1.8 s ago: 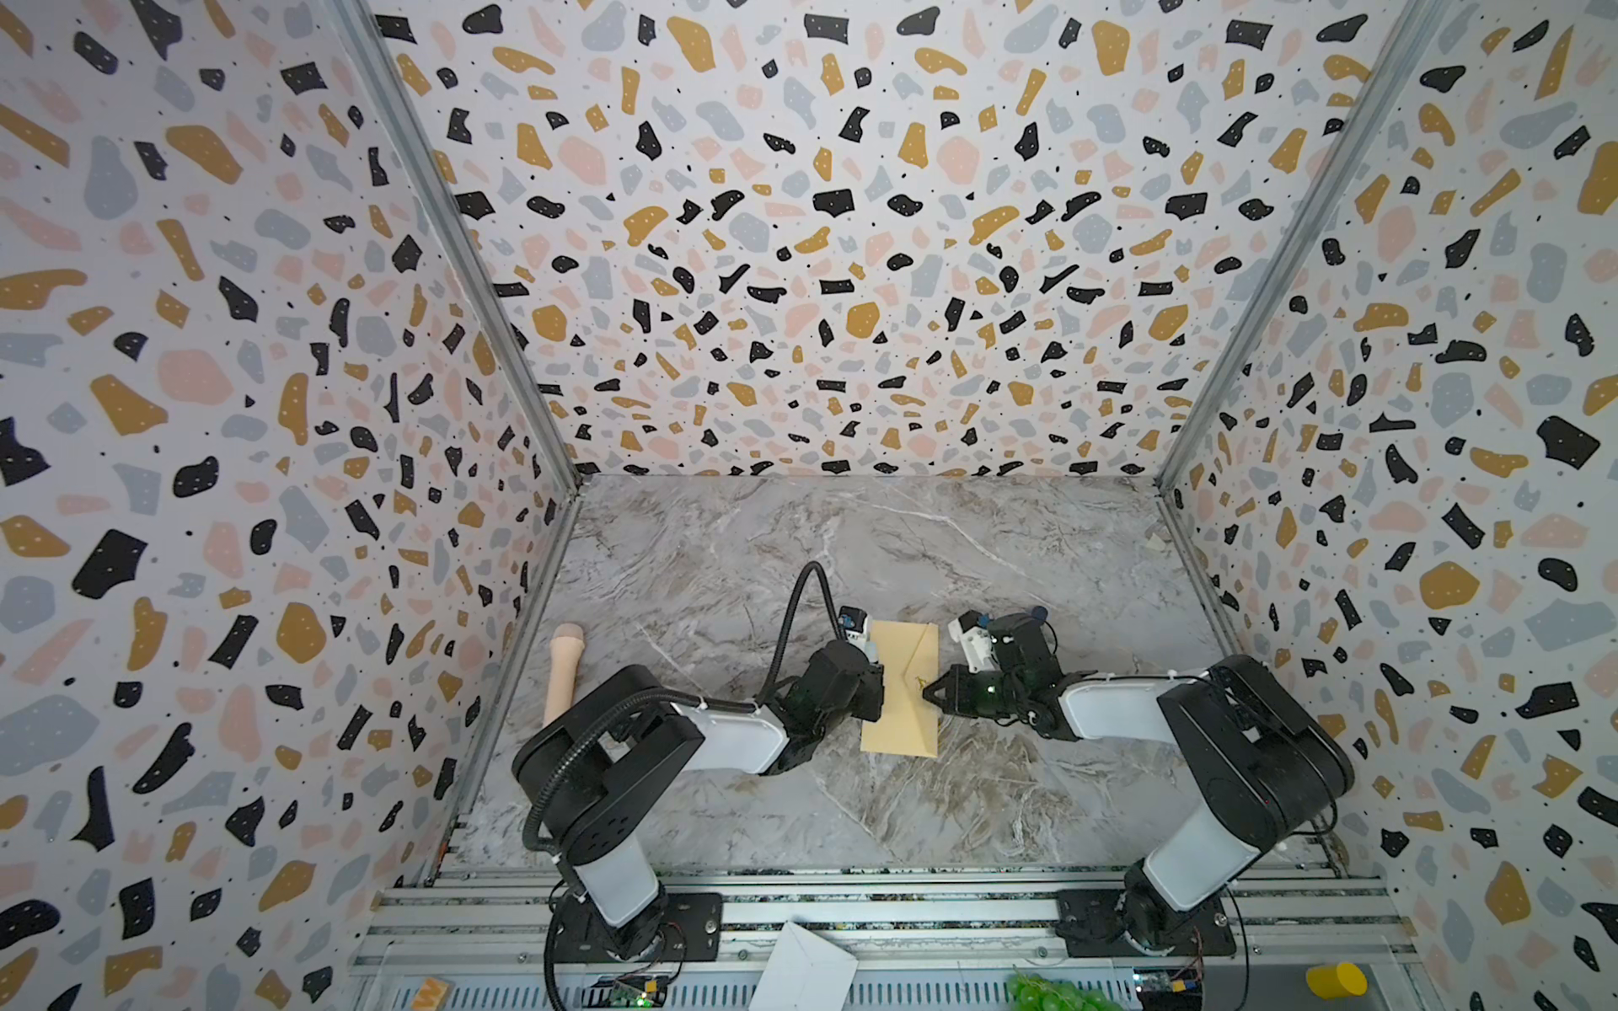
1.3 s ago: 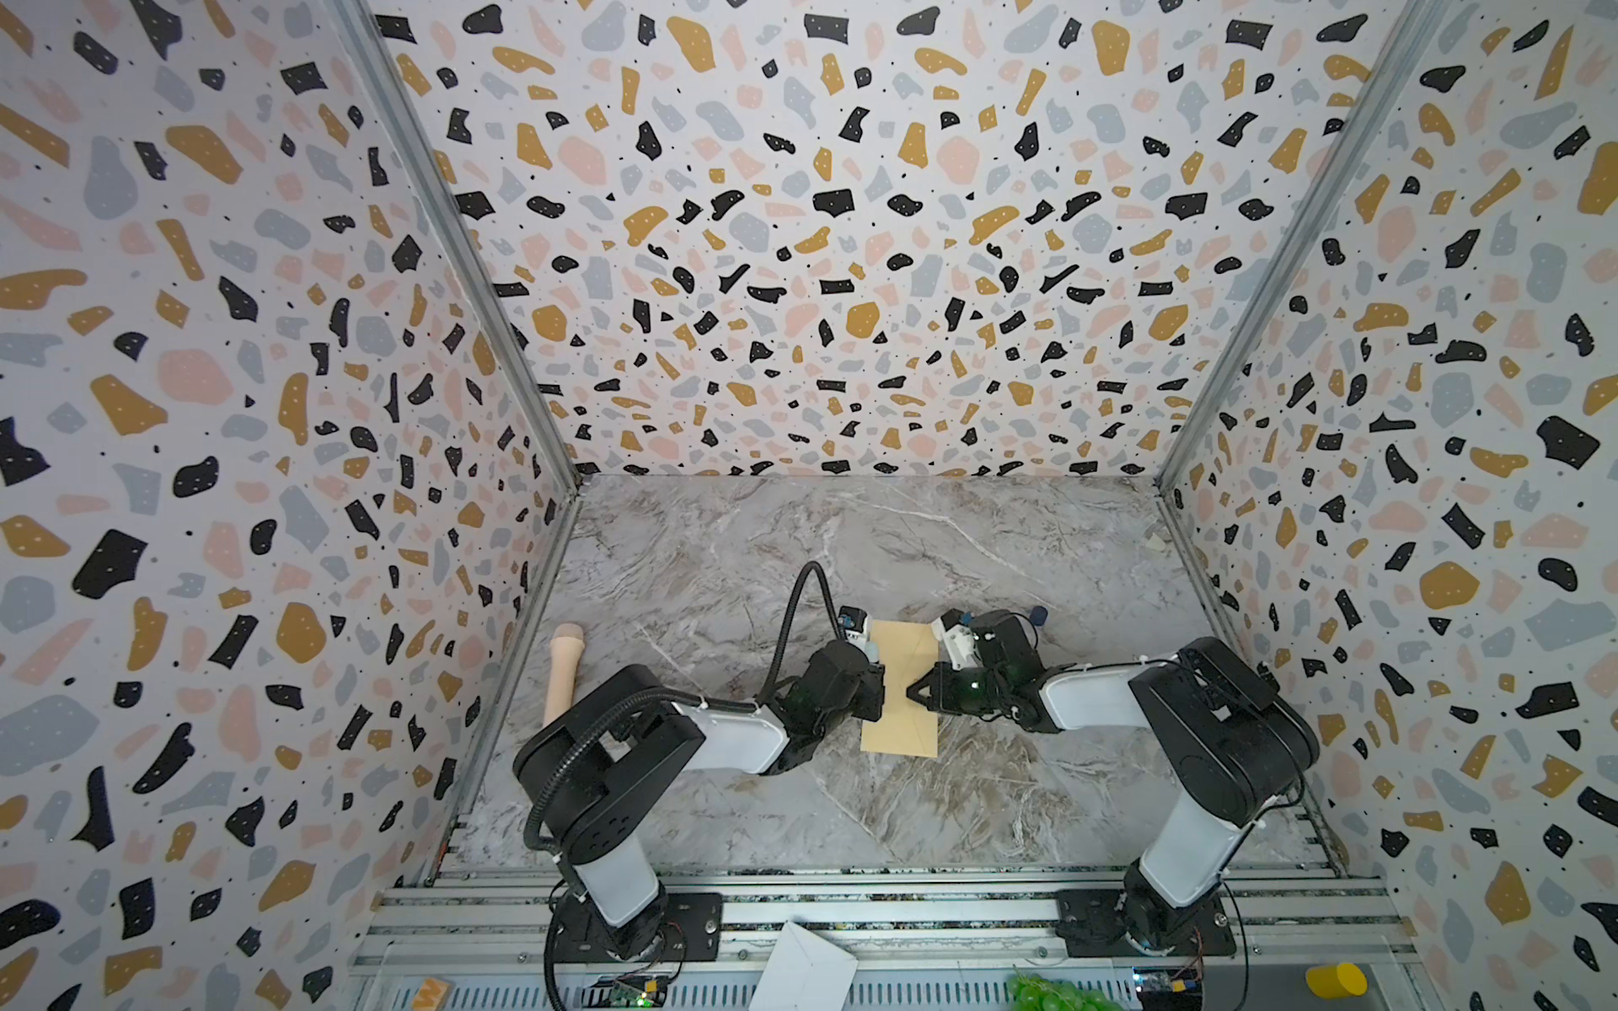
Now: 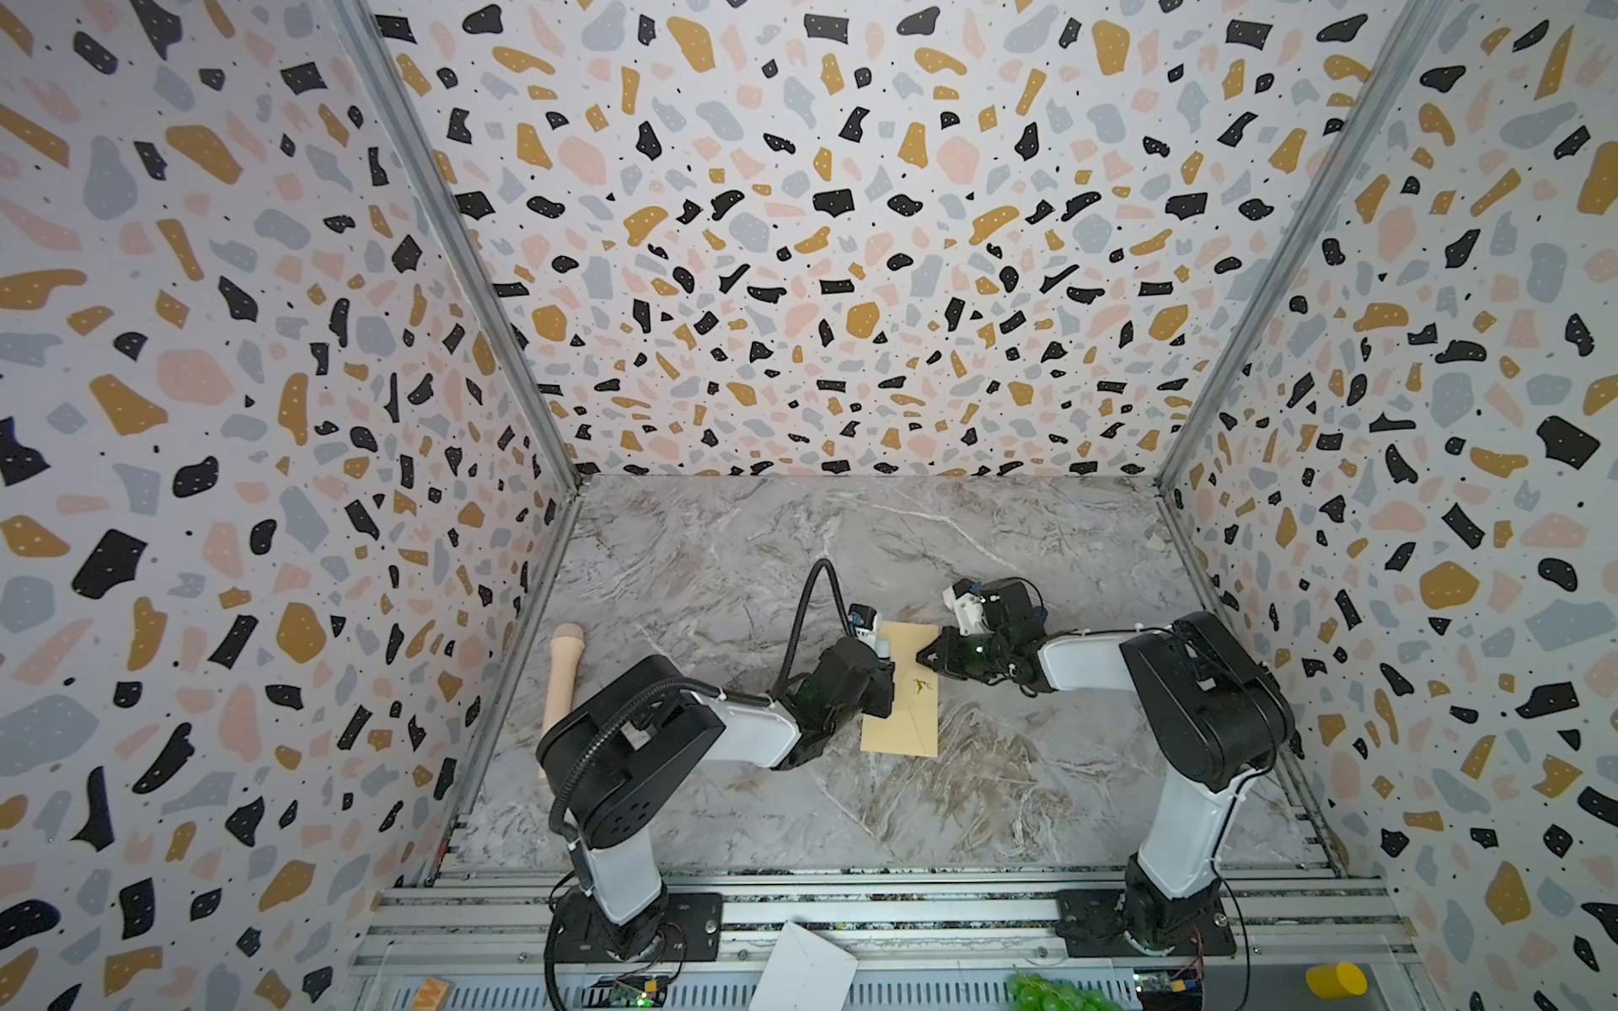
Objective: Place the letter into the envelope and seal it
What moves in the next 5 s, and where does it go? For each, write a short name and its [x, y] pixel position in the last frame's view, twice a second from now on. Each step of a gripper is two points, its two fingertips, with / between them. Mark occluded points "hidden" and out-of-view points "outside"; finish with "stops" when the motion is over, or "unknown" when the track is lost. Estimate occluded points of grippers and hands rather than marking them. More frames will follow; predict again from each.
glue stick: hidden hidden hidden hidden hidden hidden hidden [875, 634] [886, 618] [899, 599] [904, 593]
robot's left gripper: [877, 663]/[888, 666] [877, 663]/[888, 666] [876, 663]/[888, 666] [874, 662]/[886, 664] [874, 662]/[886, 664] [874, 662]/[885, 664] [874, 662]/[885, 664] [872, 653]/[884, 655] [888, 608]/[900, 610] [901, 585]/[910, 585] [909, 575]/[915, 575]
robot's right gripper: [917, 654]/[917, 654] [903, 678]/[903, 678] [915, 712]/[915, 712] [905, 698]/[905, 698] [915, 665]/[915, 665] [904, 672]/[904, 672] [919, 718]/[919, 718] [923, 697]/[927, 697] [949, 655]/[965, 641] [948, 644]/[952, 629] [938, 632]/[936, 622]

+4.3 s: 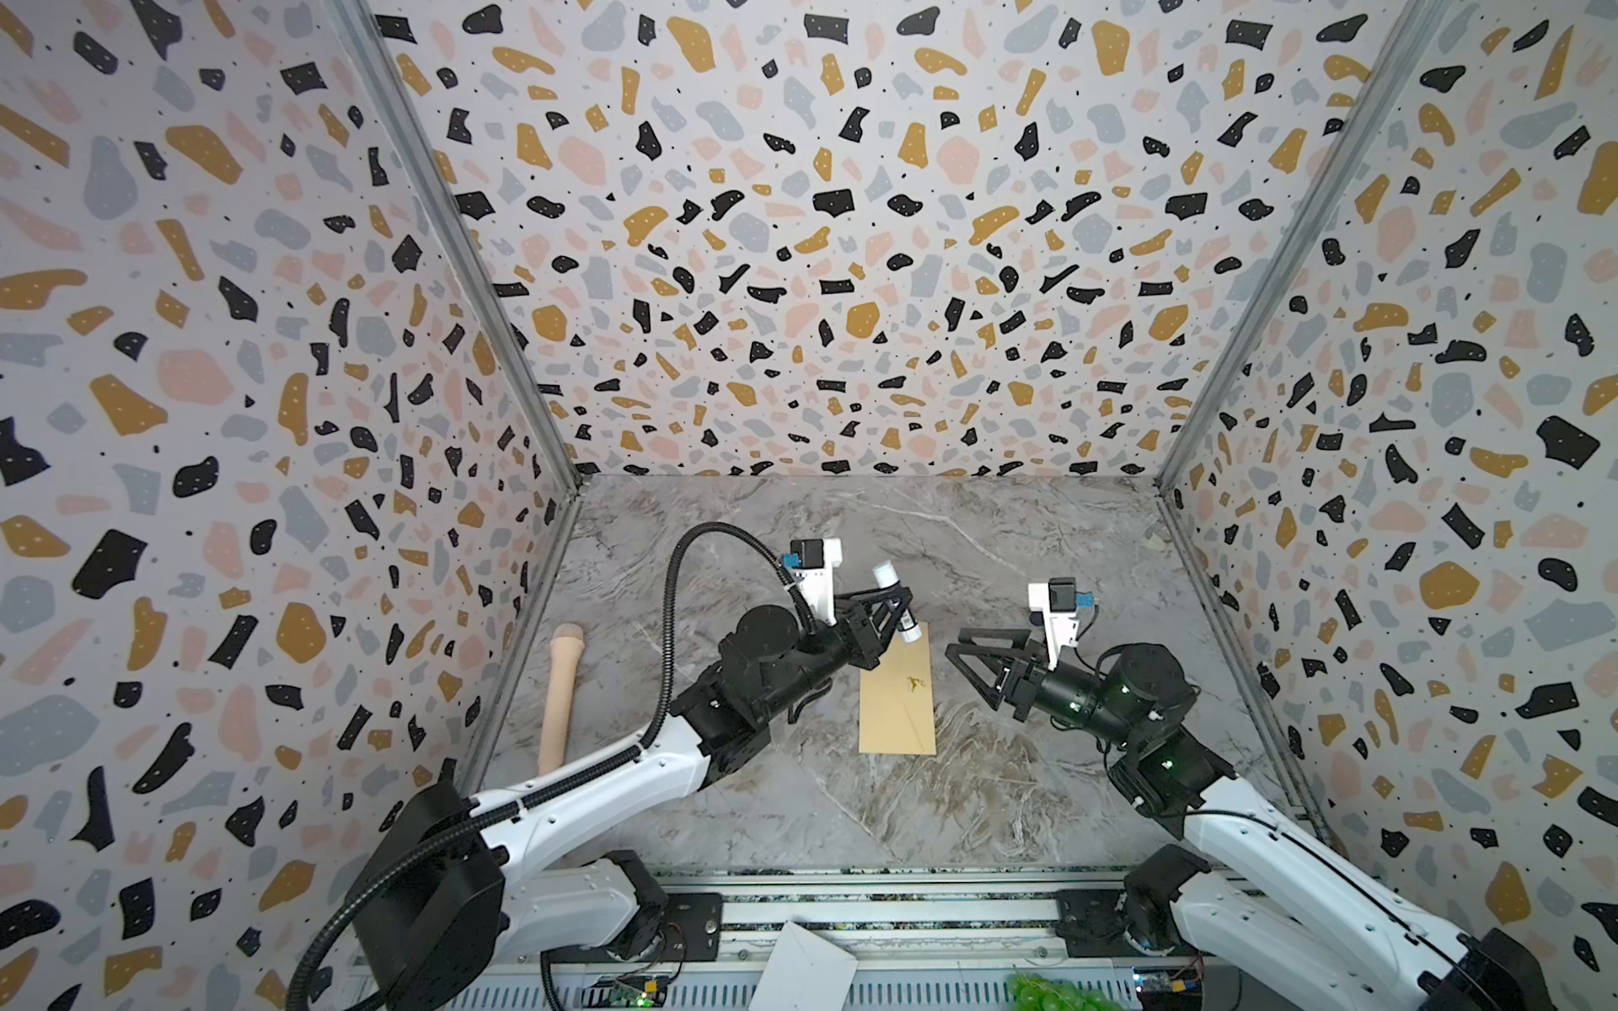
glue stick: [898, 602] [902, 596] [907, 590] [910, 586] [905, 579] [894, 569] [897, 577] [907, 582] [913, 579] [913, 579] [900, 564]
robot's left gripper: [896, 591]/[906, 592] [906, 577]/[913, 577] [910, 574]/[916, 574] [910, 574]/[916, 574] [910, 574]/[916, 574] [897, 558]/[904, 558] [899, 568]/[907, 568] [913, 570]/[920, 571] [913, 566]/[919, 566] [915, 568]/[920, 569] [903, 557]/[909, 557]
robot's right gripper: [950, 650]/[960, 636] [942, 636]/[942, 624] [935, 629]/[932, 622] [929, 627]/[925, 622] [925, 621]/[922, 617] [901, 600]/[912, 593] [889, 611]/[922, 593] [946, 625]/[957, 607] [927, 633]/[924, 620] [927, 614]/[926, 608] [908, 597]/[913, 592]

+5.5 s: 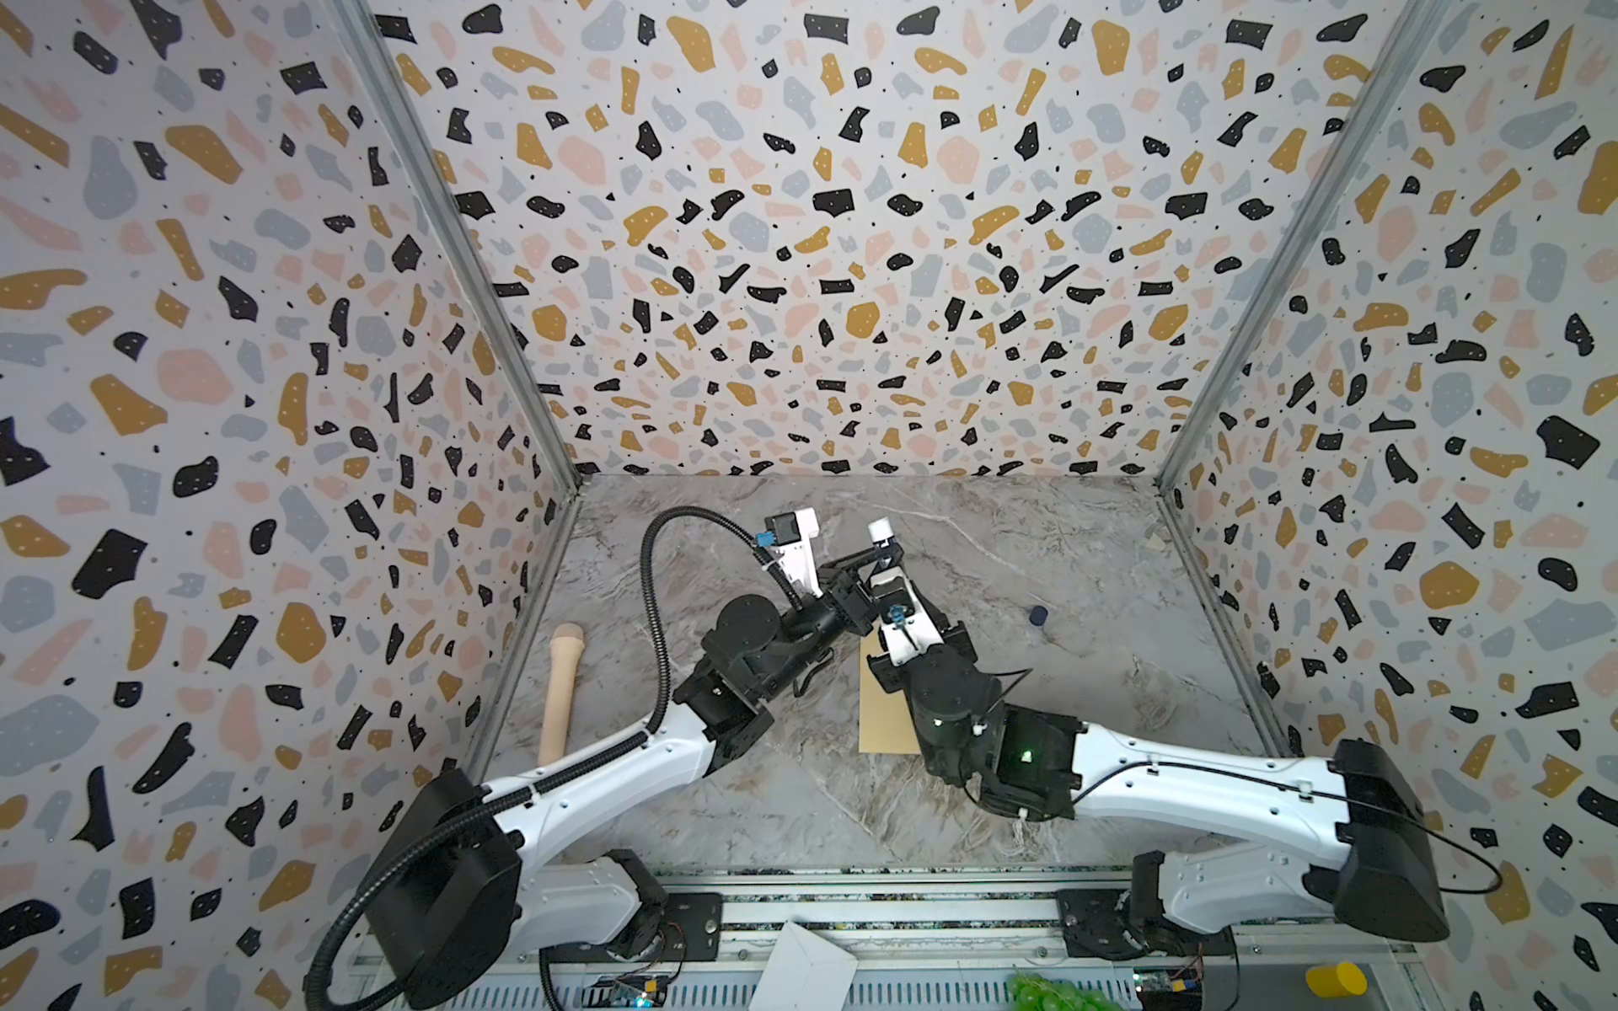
robot's right gripper: [890, 588]/[907, 583] [921, 578]/[961, 560] [936, 619]/[940, 602] [930, 615]/[925, 604] [920, 601]/[919, 597] [892, 587]/[903, 582] [892, 593]/[907, 587] [908, 594]/[944, 572] [919, 621]/[924, 602] [920, 611]/[919, 598] [920, 604]/[919, 599]

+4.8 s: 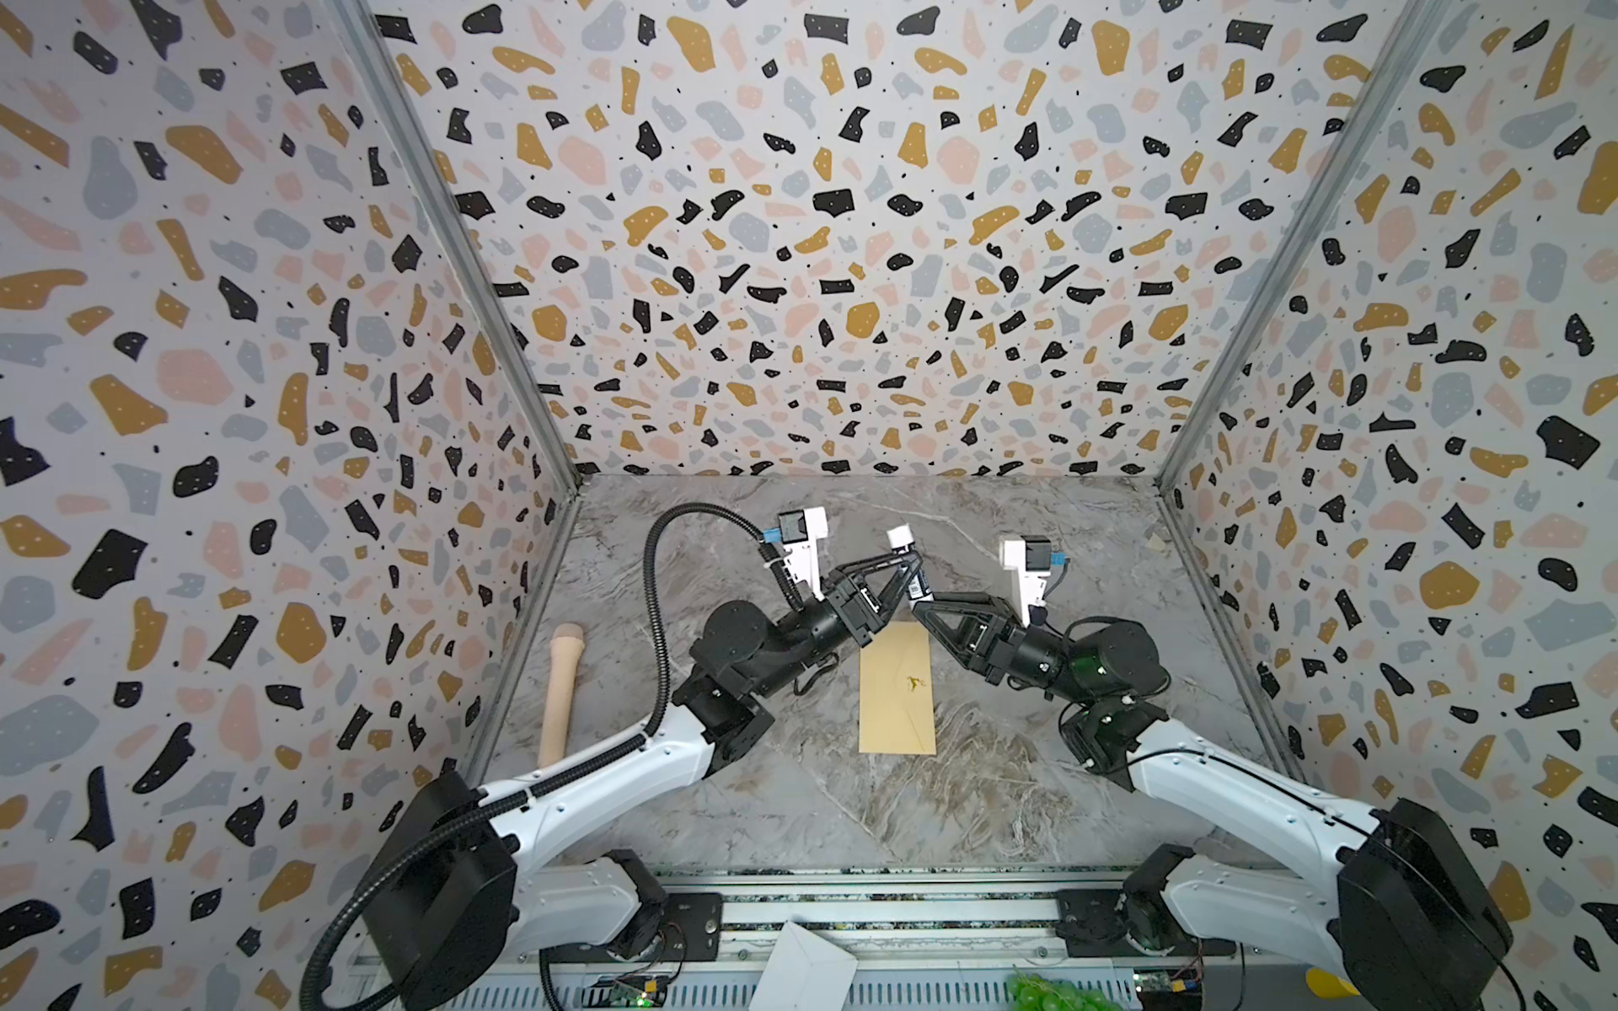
glue stick: [910, 569] [898, 564] [902, 564] [906, 564] [910, 564] [910, 562] [910, 561] [897, 558] [885, 559] [871, 594] [881, 619]
robot's left gripper: [912, 556]/[917, 557] [900, 554]/[907, 555] [887, 549]/[896, 550] [896, 555]/[905, 556] [910, 552]/[916, 554] [912, 551]/[917, 553] [911, 550]/[917, 551] [888, 531]/[896, 532] [886, 548]/[897, 551] [873, 581]/[885, 589] [887, 599]/[899, 610]
robot's right gripper: [922, 606]/[920, 598] [905, 594]/[909, 589] [888, 584]/[905, 579] [912, 577]/[958, 554] [936, 605]/[946, 586] [929, 603]/[927, 591] [925, 595]/[923, 589] [886, 571]/[901, 564] [883, 599]/[926, 575] [1034, 538]/[1078, 533] [1008, 600]/[1046, 600]

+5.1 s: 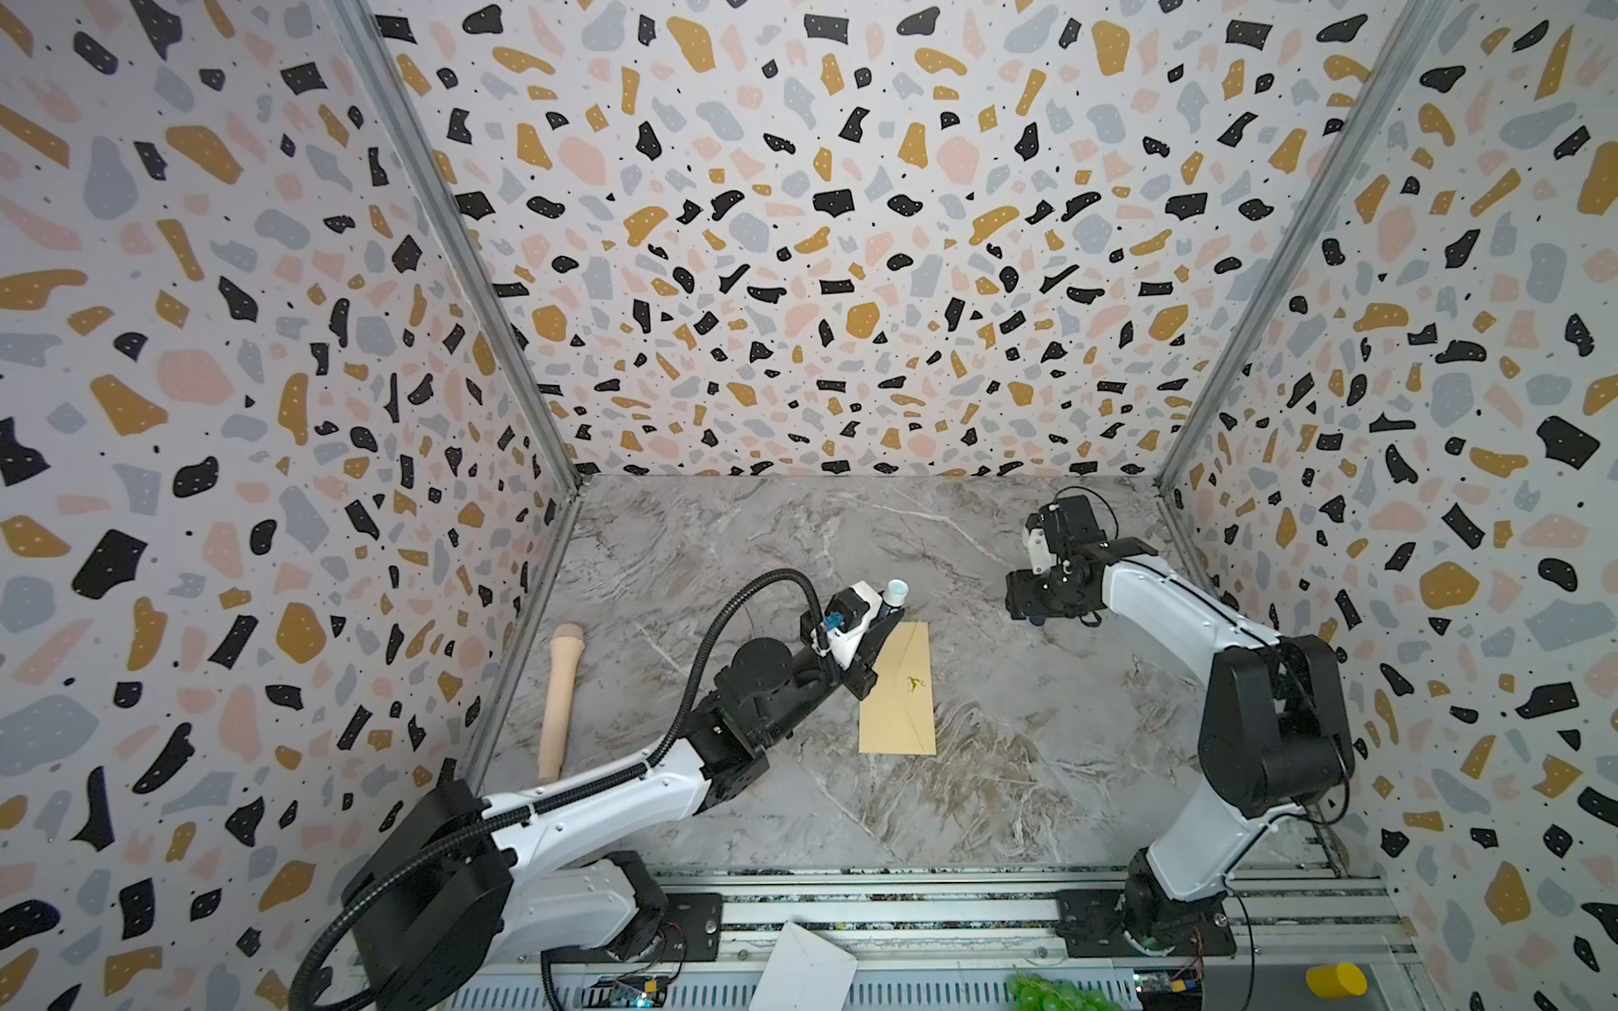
glue stick: [882, 622] [882, 622] [882, 622] [883, 625] [884, 626] [885, 632] [885, 642] [886, 649] stops
dark blue glue cap: hidden hidden hidden hidden hidden hidden [973, 574] [955, 589] [922, 616] stops
robot's left gripper: [888, 599]/[899, 610] [889, 599]/[901, 610] [890, 601]/[902, 611] [891, 601]/[902, 612] [891, 601]/[902, 612] [892, 604]/[903, 614] [893, 613]/[903, 625] [895, 628]/[905, 640] stops
robot's right gripper: [1008, 600]/[1045, 600] [1023, 608]/[1054, 607] [1033, 610]/[1054, 610] [1033, 613]/[1045, 613] [1029, 608]/[1048, 608] [1032, 608]/[1045, 608] [1005, 550]/[1019, 548] [929, 601]/[938, 595] [907, 615]/[916, 607] stops

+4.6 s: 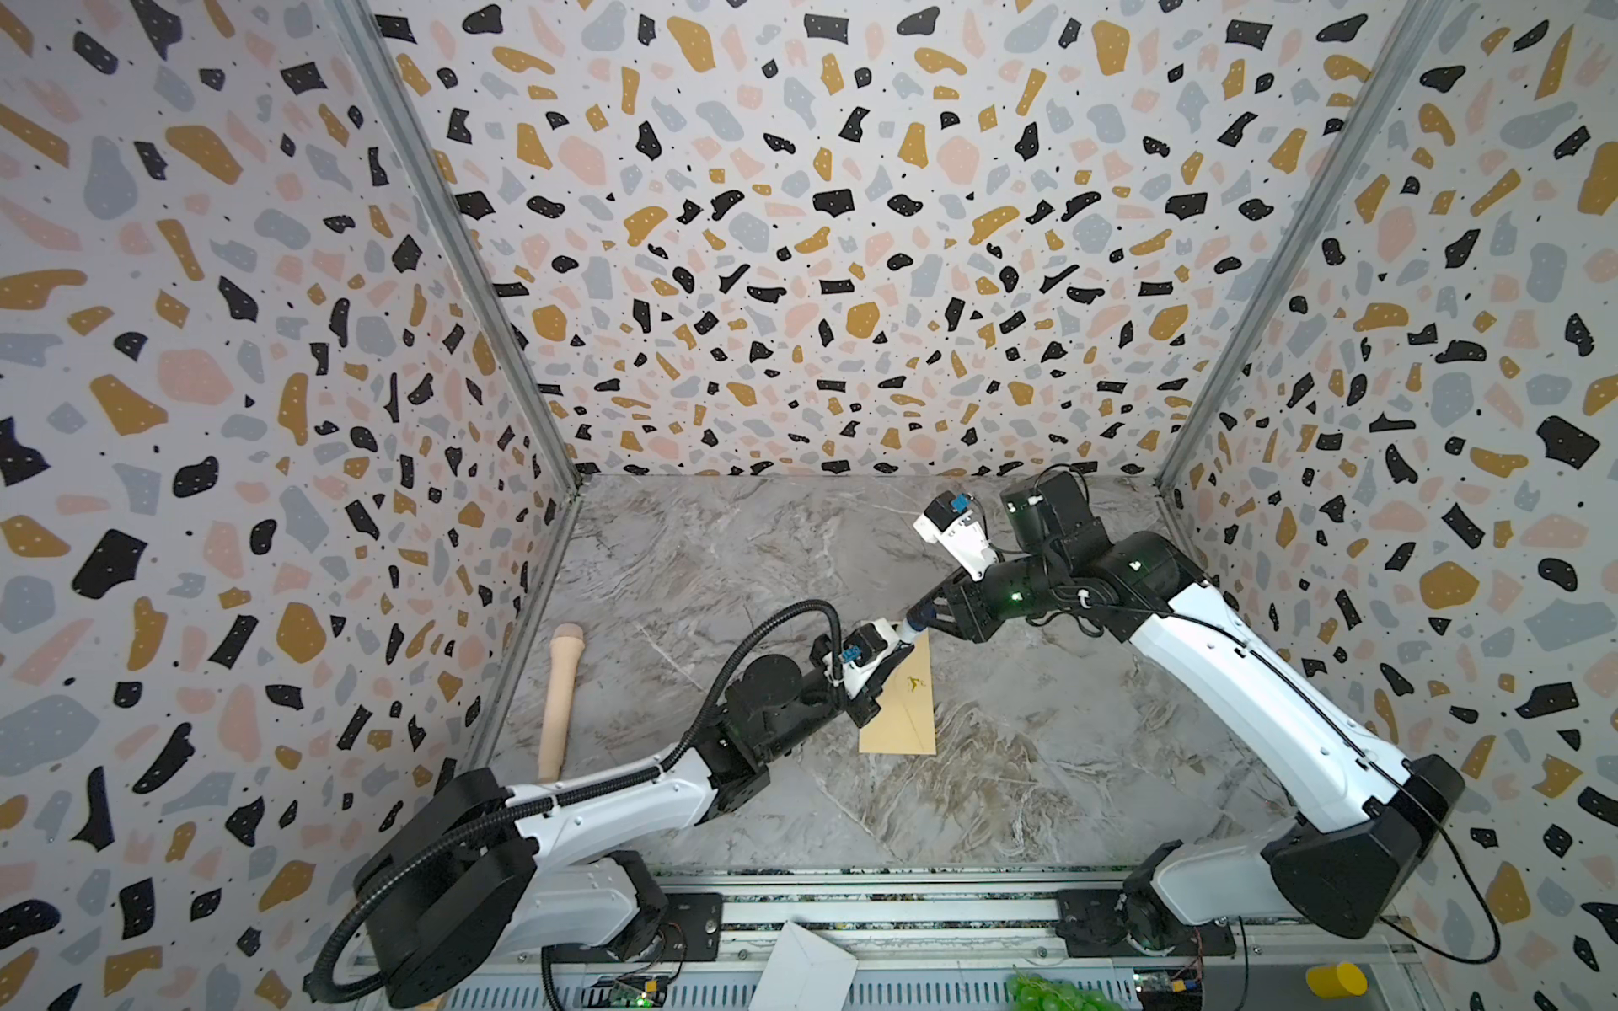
glue stick: [890, 655] [889, 656] [887, 657] [885, 660] [882, 670] [882, 682] [880, 690] [877, 672] [877, 667] [898, 690] [894, 682]
dark blue glue cap: [918, 619] [914, 623] [911, 626] [905, 634] [900, 642] [900, 657] [898, 665] [895, 647] [898, 637] [920, 662] [917, 655]
robot's left gripper: [900, 633]/[909, 646] [899, 635]/[909, 647] [897, 640]/[907, 652] [895, 645]/[904, 657] [889, 654]/[898, 666] [883, 667]/[892, 679] [876, 675]/[885, 687] [879, 656]/[889, 668] [894, 648]/[903, 660] [913, 669]/[920, 683] [911, 667]/[919, 681]
robot's right gripper: [908, 612]/[917, 605] [903, 617]/[912, 610] [898, 624]/[907, 616] [893, 634]/[901, 625] [885, 646]/[893, 636] [880, 665]/[888, 655] [874, 675]/[881, 666] [869, 661]/[882, 646] [915, 641]/[941, 599] [900, 664]/[913, 629] [899, 667]/[904, 653]

